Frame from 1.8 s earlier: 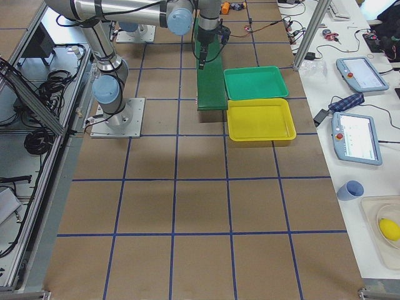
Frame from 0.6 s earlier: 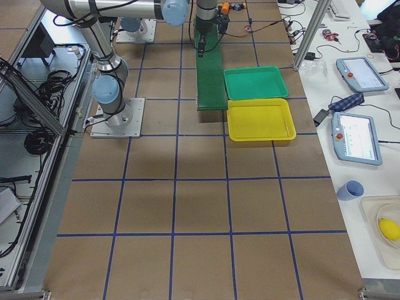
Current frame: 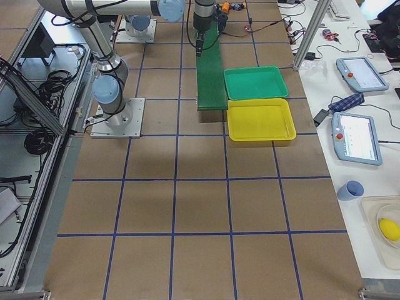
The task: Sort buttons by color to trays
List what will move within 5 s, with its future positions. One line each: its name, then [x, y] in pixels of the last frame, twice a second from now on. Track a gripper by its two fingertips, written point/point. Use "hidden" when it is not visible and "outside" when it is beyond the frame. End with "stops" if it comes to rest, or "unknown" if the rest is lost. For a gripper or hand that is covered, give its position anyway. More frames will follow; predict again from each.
robot's left gripper: outside/[207, 0] [202, 2]/[202, 8] [203, 6]/[203, 12] [206, 7]/[204, 13] [205, 10]/[203, 15] [204, 11]/[203, 17] [205, 7]/[204, 12] outside/[211, 4] [213, 11]/[213, 17] [210, 17]/[211, 22] [211, 14]/[212, 20]

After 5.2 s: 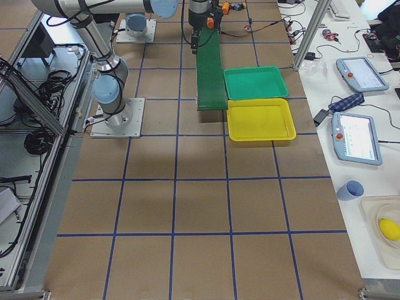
orange cylinder with white print: [210, 23] [210, 24] [209, 26] [209, 27] [208, 29] [207, 31] [207, 33] [208, 35] [208, 37] [208, 38] [208, 40]
robot's left gripper: [213, 9]/[214, 14] outside/[218, 5] [223, 0]/[220, 6] [223, 2]/[219, 8] [224, 4]/[220, 9] [224, 4]/[221, 10] [225, 3]/[222, 9] [226, 4]/[223, 10] [229, 5]/[225, 10] [228, 7]/[225, 12] [225, 3]/[223, 8]

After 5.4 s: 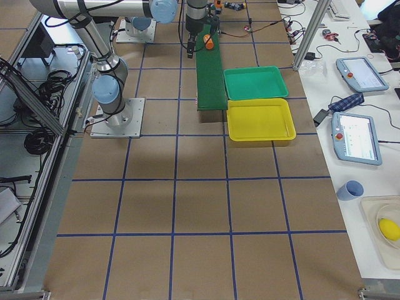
orange cylinder with white print: [208, 42] [208, 44] [209, 46] [209, 48] [209, 50] [209, 52] [210, 55] [210, 57] [210, 59] [210, 61] [211, 63]
plain orange cylinder: [218, 4] hidden hidden hidden hidden [207, 28] [207, 29] [207, 30] [207, 32] [208, 34] [208, 36]
robot's left gripper: outside/[219, 5] [211, 8]/[213, 14] [206, 15]/[209, 21] [208, 14]/[211, 21] [216, 0]/[217, 6] outside/[217, 4] [222, 2]/[217, 8] [222, 5]/[217, 10] stops

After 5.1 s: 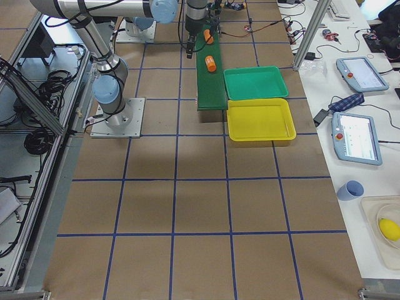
orange cylinder with white print: [211, 64] [211, 66] [211, 69] [211, 71] [211, 73] [211, 76] [212, 78] [212, 80] [212, 83] [212, 85] [213, 88]
plain orange cylinder: [208, 37] [208, 39] [209, 41] [209, 42] [209, 45] [209, 47] [209, 49] [209, 51] [209, 53] [210, 55] [210, 57]
yellow-capped push button: [227, 6] hidden hidden hidden hidden hidden hidden hidden hidden [208, 31] [208, 32]
robot's left gripper: [220, 7]/[217, 13] [219, 7]/[216, 12] [216, 3]/[216, 7] [211, 12]/[213, 16] [207, 20]/[208, 25] [208, 18]/[209, 24] [212, 6]/[214, 11] outside/[210, 4] outside/[207, 4] [213, 3]/[207, 8] [210, 6]/[207, 8]

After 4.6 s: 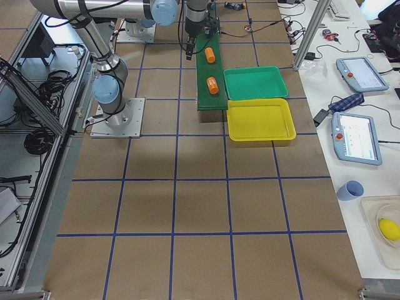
orange cylinder with white print: [212, 86] [213, 88] [213, 91] [213, 93] [213, 95] [214, 98] [214, 100] [215, 109] [216, 122] [216, 132] [209, 133]
plain orange cylinder: [210, 55] [210, 57] [210, 59] [210, 61] [211, 63] [211, 66] [211, 68] [211, 70] [211, 72] [211, 74] [212, 77]
yellow-capped push button: [208, 31] [208, 33] [208, 35] [208, 36] [208, 38] [209, 41] [209, 43] [209, 45] [209, 47] [209, 48] [210, 50]
robot's left gripper: [213, 3]/[207, 8] [210, 6]/[207, 8] [210, 3]/[209, 5] [213, 10]/[214, 13] [210, 23]/[211, 26] [208, 24]/[210, 29] [214, 9]/[217, 16] outside outside/[235, 3] [236, 1]/[239, 7] [239, 2]/[242, 8]

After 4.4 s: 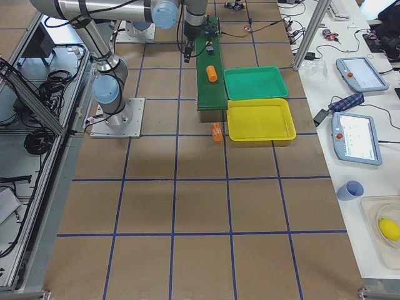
orange cylinder with white print: [217, 132] [210, 133] [204, 134] [202, 135] stops
plain orange cylinder: [211, 74] [212, 76] [212, 79] [212, 82] [212, 84] [213, 87] [213, 89] [214, 92] [214, 95] [214, 97] [215, 102]
yellow-capped push button: [209, 48] [210, 50] [210, 52] [210, 54] [211, 57] [211, 59] [211, 61] [211, 64] [213, 65] [216, 65] [222, 70]
robot's left gripper: [235, 1]/[238, 7] [239, 1]/[242, 8] [238, 6]/[240, 11] [236, 6]/[237, 9] [225, 3]/[226, 5] [212, 7]/[212, 10] [210, 19]/[210, 22] [207, 22]/[207, 25] [208, 11]/[209, 17] outside outside/[221, 1]
robot's right gripper: [190, 50]/[187, 62] [191, 50]/[187, 63] [200, 53]/[191, 63] [209, 56]/[195, 64] [213, 52]/[199, 58] [218, 56]/[203, 60] [221, 60]/[207, 63] [219, 62]/[206, 66] [217, 66]/[205, 69] [215, 67]/[209, 69] [224, 69]/[218, 71]

